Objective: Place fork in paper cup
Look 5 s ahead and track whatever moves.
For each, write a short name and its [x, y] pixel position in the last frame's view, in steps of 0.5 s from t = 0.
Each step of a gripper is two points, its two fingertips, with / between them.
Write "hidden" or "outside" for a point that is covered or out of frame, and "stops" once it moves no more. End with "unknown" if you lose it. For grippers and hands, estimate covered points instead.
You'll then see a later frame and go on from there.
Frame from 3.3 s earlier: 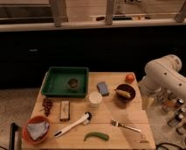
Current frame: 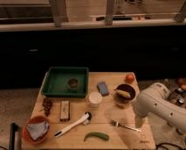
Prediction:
robot's right gripper: [138, 126]/[131, 104] [138, 131]/[130, 108] [139, 133]/[131, 111] [139, 134]/[131, 112] [138, 134]/[129, 113] [139, 134]/[129, 113] [137, 138]/[127, 116] [132, 140]/[123, 118] [126, 135]/[121, 122] [125, 129]/[124, 127] [125, 128]/[124, 127]

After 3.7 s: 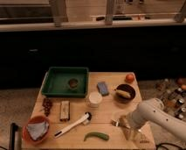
metal fork: [125, 126] [125, 126] [126, 127] [126, 127] [127, 125] [128, 124] [129, 122] [127, 119] [125, 116] [122, 114] [120, 111]
robot's right gripper: [129, 139]/[122, 120] [125, 132]/[123, 125] [125, 129]/[124, 127] [125, 128]/[124, 127] [125, 128]/[125, 127] [128, 124]/[127, 122] [128, 123]/[128, 121] [129, 120]/[129, 119] [130, 114]/[129, 113] [125, 109]/[124, 108] [120, 105]/[119, 104]

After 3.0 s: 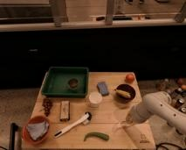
metal fork: [129, 122] [127, 119] [125, 116] [122, 114] [120, 111] [118, 108] [116, 105] [114, 102] [112, 100] [110, 97] [108, 94]
robot's right gripper: [128, 123]/[128, 121] [129, 120]/[129, 119] [130, 114]/[129, 113] [125, 109]/[124, 108] [120, 105]/[119, 104] [116, 100]/[115, 99] [113, 98]/[113, 97] [113, 96]/[112, 95] [110, 95]/[109, 94] [109, 95]/[108, 94] [108, 96]/[107, 95]

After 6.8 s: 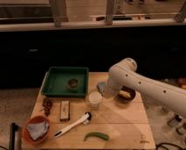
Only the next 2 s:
metal fork: [106, 96] [103, 95] [100, 94] [97, 93] [96, 91]
robot's right gripper: [106, 98]/[105, 97] [102, 98]/[101, 97] [99, 97]/[98, 96] [96, 96]/[95, 95] [96, 97]/[95, 96]

